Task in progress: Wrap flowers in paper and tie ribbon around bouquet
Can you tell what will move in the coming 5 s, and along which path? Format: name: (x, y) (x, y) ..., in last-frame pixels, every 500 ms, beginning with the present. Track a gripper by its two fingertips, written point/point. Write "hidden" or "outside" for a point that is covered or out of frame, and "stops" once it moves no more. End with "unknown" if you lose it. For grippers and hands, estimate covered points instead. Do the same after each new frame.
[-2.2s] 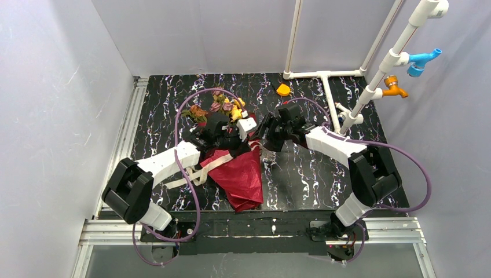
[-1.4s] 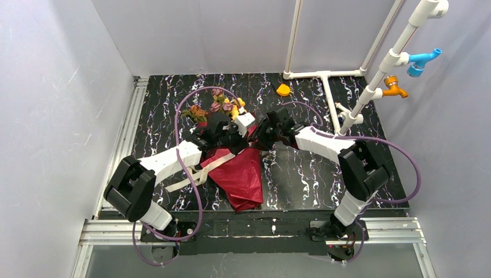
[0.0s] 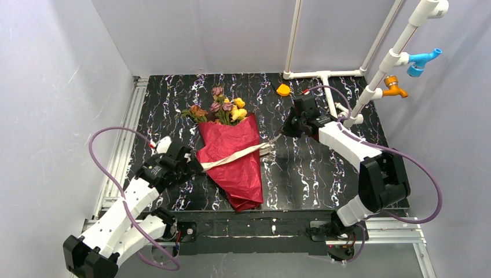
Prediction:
left gripper: (201, 165)/(199, 170) (197, 164)/(195, 168) (192, 166)/(193, 170) (191, 166)/(193, 170) (192, 165)/(194, 169) (193, 165)/(194, 169) (193, 165)/(193, 168) (191, 166)/(191, 170) stops
right gripper: (281, 132)/(283, 134) (278, 134)/(280, 136) (276, 136)/(278, 138) (275, 137)/(277, 139) (275, 137)/(277, 139) (289, 131)/(292, 134) (311, 121)/(313, 124) (304, 120)/(320, 132) (283, 138)/(300, 152) (272, 147)/(284, 163) (273, 151)/(279, 160)

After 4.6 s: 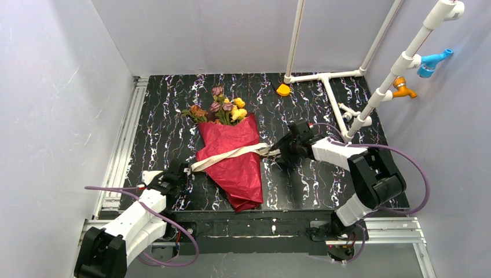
cream ribbon: (238, 153) (236, 155) (238, 156) (241, 156) (236, 157) (237, 157) (237, 157) (237, 158) (235, 158) (230, 159) (229, 160)
left gripper: (189, 167)/(190, 170) (189, 168)/(190, 172) (188, 171)/(189, 174) (182, 174)/(182, 177) (170, 176)/(170, 180) (180, 165)/(176, 185) (186, 165)/(189, 191) (195, 166)/(199, 187) (193, 166)/(201, 180) (180, 173)/(182, 179) (182, 165)/(183, 186)
right gripper: (270, 149)/(282, 165) (274, 151)/(279, 159) (290, 143)/(292, 146) (300, 132)/(302, 136) (296, 125)/(301, 137) (287, 129)/(299, 148) (274, 136)/(285, 154) (268, 141)/(277, 157) (270, 146)/(275, 155) (272, 145)/(275, 149) (271, 144)/(273, 148)

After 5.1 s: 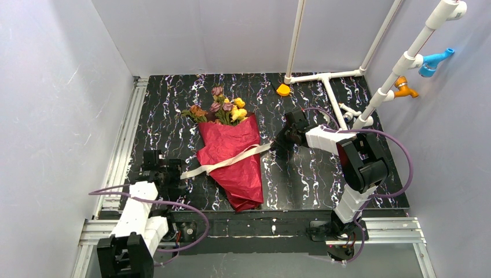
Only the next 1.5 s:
left gripper: (183, 162)/(185, 188) (200, 158)/(201, 185) (199, 170)/(200, 176) (165, 164)/(165, 168)
right gripper: (271, 144)/(273, 147) (270, 143)/(272, 147) (270, 143)/(272, 147) (280, 140)/(282, 143)

